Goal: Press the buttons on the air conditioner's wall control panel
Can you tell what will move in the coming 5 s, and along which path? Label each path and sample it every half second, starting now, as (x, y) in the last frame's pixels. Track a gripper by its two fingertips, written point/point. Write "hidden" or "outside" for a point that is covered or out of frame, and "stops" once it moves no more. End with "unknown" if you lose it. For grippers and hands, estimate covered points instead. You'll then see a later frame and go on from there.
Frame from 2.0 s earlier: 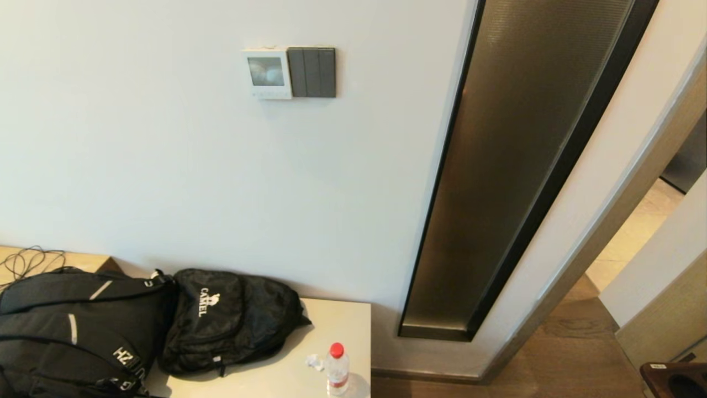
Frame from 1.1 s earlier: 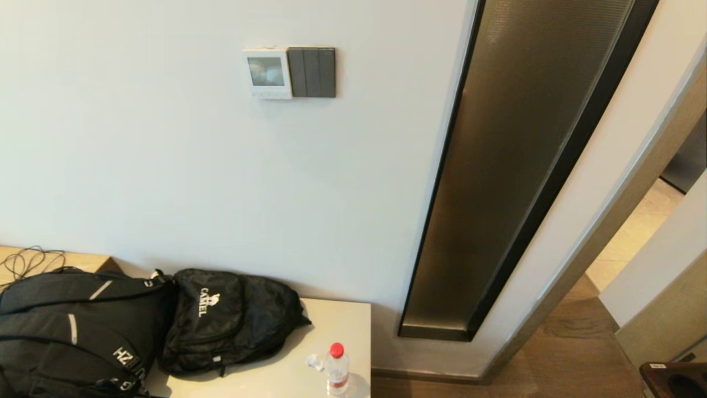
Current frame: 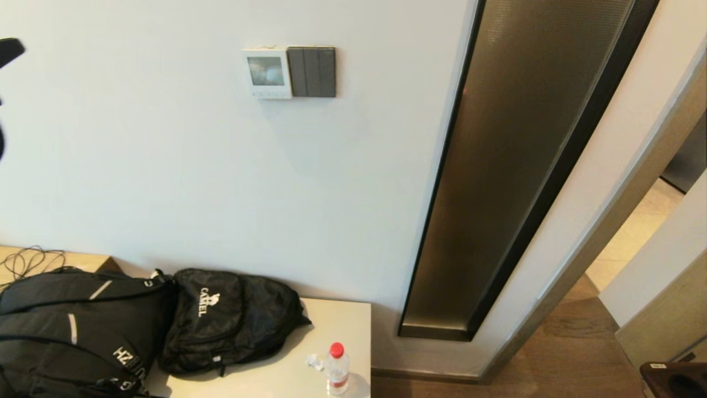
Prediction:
robot's left gripper: (26, 52)/(28, 51) (214, 53)/(215, 53) (268, 89)/(269, 89) (275, 101)/(276, 101) (284, 97)/(285, 97) (285, 101)/(286, 101) (283, 99)/(284, 99) (272, 91)/(273, 91) (266, 96)/(267, 96) (271, 103)/(272, 103) (272, 102)/(273, 102)

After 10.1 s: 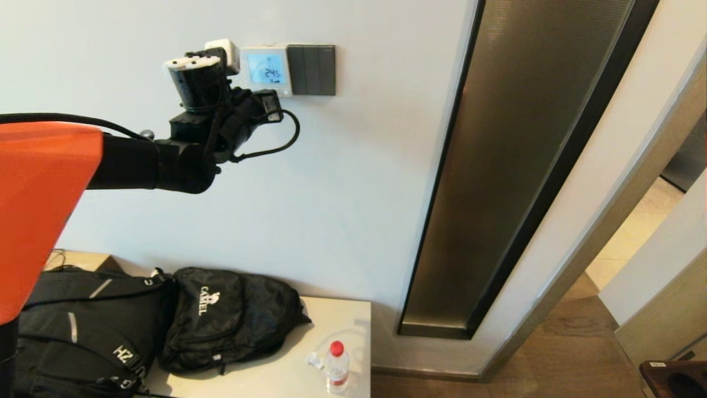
robot's left gripper: (265, 95)/(266, 95) (232, 112)/(233, 111) (149, 191)/(150, 191) (71, 292)/(73, 292) (2, 366)/(4, 365) outside outside outside outside stops

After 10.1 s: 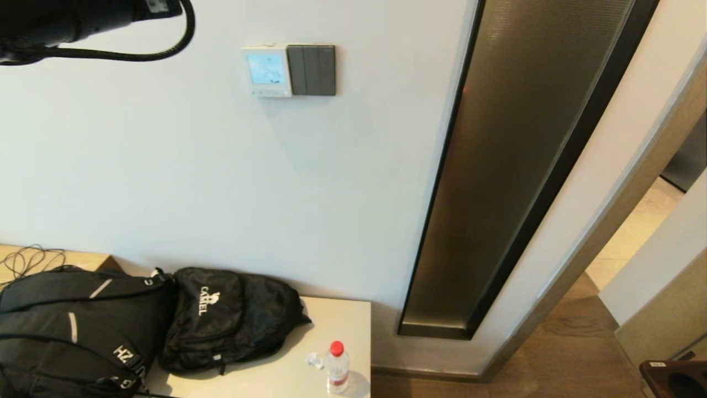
robot's left gripper: outside (247, 60)/(248, 60) (282, 84)/(283, 84) (290, 94)/(291, 94) (291, 97)/(292, 97) (289, 101)/(290, 101) (283, 96)/(284, 96) (282, 97)/(283, 97) (277, 99)/(278, 99) (267, 83)/(268, 83) (189, 93)/(191, 93)

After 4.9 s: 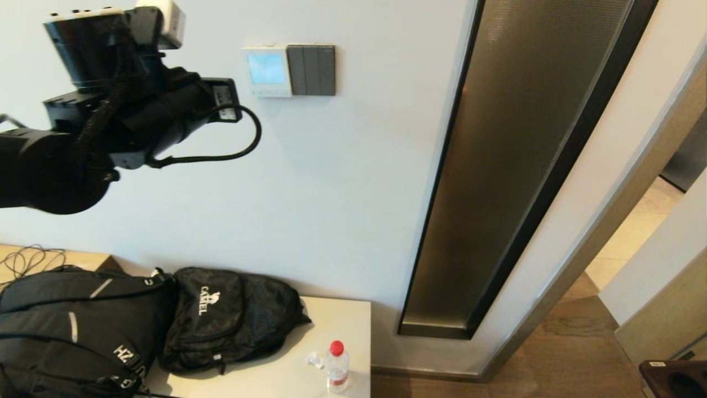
robot's left gripper: (222, 87)/(224, 87) (93, 142)/(94, 142) outside outside outside outside outside outside outside outside outside

